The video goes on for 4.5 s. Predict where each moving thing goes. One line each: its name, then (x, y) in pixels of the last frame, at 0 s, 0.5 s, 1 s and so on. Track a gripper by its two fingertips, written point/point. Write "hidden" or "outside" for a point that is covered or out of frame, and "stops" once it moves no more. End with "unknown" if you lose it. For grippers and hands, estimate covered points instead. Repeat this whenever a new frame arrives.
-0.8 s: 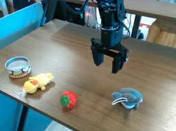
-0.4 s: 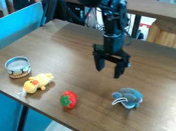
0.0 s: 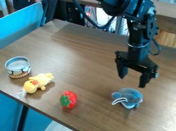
blue-grey plush animal: (128, 98) (128, 99) (127, 101) (130, 99) (138, 116) (139, 129) (142, 130) (145, 130) stops
black robot gripper: (122, 78)/(141, 88) (122, 90)/(142, 102) (121, 95)/(139, 107) (126, 94)/(143, 104) (136, 108)/(152, 121) (136, 125)/(153, 130) (136, 121)/(155, 130) (133, 110)/(152, 125) (102, 86)/(119, 100) (76, 68)/(88, 78)

